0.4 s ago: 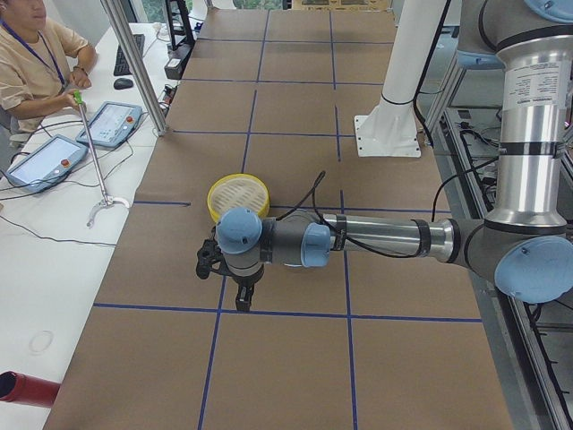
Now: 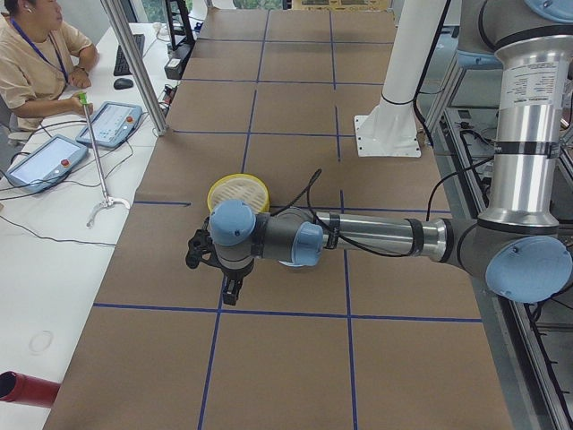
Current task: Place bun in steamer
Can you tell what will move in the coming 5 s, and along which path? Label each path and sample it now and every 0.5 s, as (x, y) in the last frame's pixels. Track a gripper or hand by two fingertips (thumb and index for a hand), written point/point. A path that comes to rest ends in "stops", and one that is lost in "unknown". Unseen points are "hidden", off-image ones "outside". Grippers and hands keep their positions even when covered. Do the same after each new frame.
pale white bun: hidden hidden hidden (290, 243) (290, 243) (290, 243) (290, 243) (290, 243) (290, 243) (290, 240) (288, 228)
black robot gripper: (229, 305)/(232, 296) (235, 288)/(238, 280) (241, 272)/(243, 264) (247, 257)/(249, 250) (258, 256)/(259, 248) (270, 256)/(271, 247) (281, 255)/(282, 246) (284, 253)/(285, 244) (286, 251)/(287, 242) (288, 247)/(289, 239) (286, 235)/(287, 227)
hand in image (person's left) on the right: (71, 83)/(79, 89) (67, 63)/(70, 64) (63, 43)/(62, 39) (59, 24)/(54, 15) (61, 22)/(55, 13) (63, 20)/(57, 11) (65, 20)/(59, 12) (60, 35)/(55, 33) (55, 50)/(51, 54) (52, 59)/(50, 67) (58, 42)/(58, 48)

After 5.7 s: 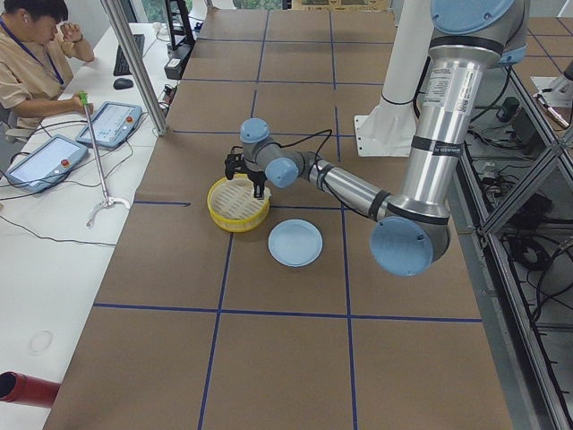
pale white bun: (262, 193) (250, 194) (240, 196) (239, 198) (239, 199) (239, 199) hidden hidden hidden hidden (239, 199)
black robot gripper: (259, 199)/(261, 192) (247, 200)/(248, 193) (238, 202)/(239, 195) (238, 205)/(238, 196) (233, 205)/(234, 197) (225, 203)/(227, 196) (223, 229)/(225, 221) (224, 265)/(226, 257) (230, 291)/(232, 282) (239, 311)/(241, 301) (247, 325)/(249, 315)
hand in image (person's left) on the right: (62, 30)/(64, 37) (60, 31)/(60, 36) (58, 32)/(57, 34) (58, 32)/(55, 32) (55, 47)/(52, 49) (51, 77)/(48, 85) (53, 87)/(52, 96) (57, 90)/(60, 98) stops

